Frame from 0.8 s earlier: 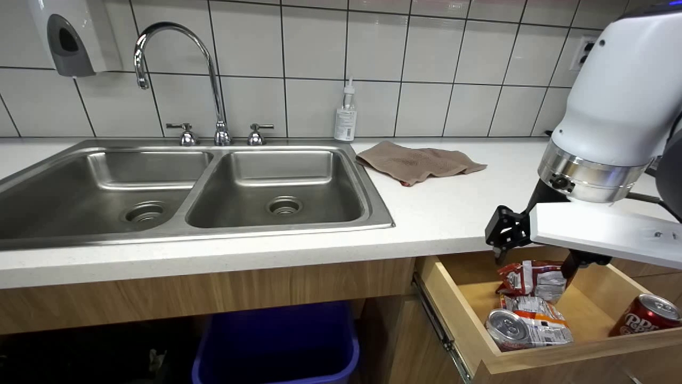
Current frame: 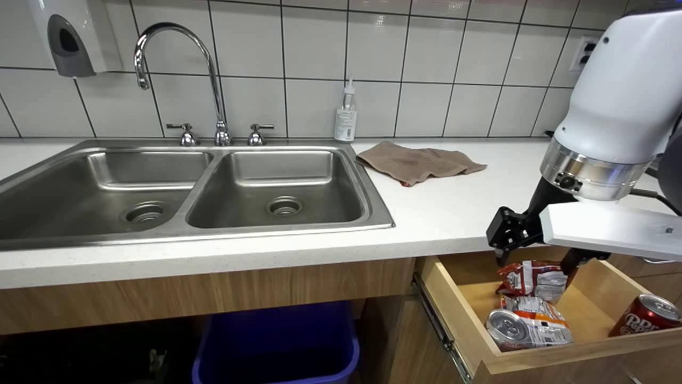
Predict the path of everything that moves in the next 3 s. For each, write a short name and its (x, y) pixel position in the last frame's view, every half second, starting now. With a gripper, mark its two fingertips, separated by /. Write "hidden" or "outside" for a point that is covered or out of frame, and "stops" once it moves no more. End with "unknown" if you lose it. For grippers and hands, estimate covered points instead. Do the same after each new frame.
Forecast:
gripper: (560, 267)/(501, 262) (566, 273)/(507, 271) (575, 283)/(514, 282) (584, 291)/(521, 293) (600, 300)/(536, 305) (625, 309)/(559, 316) (656, 323)/(588, 333)

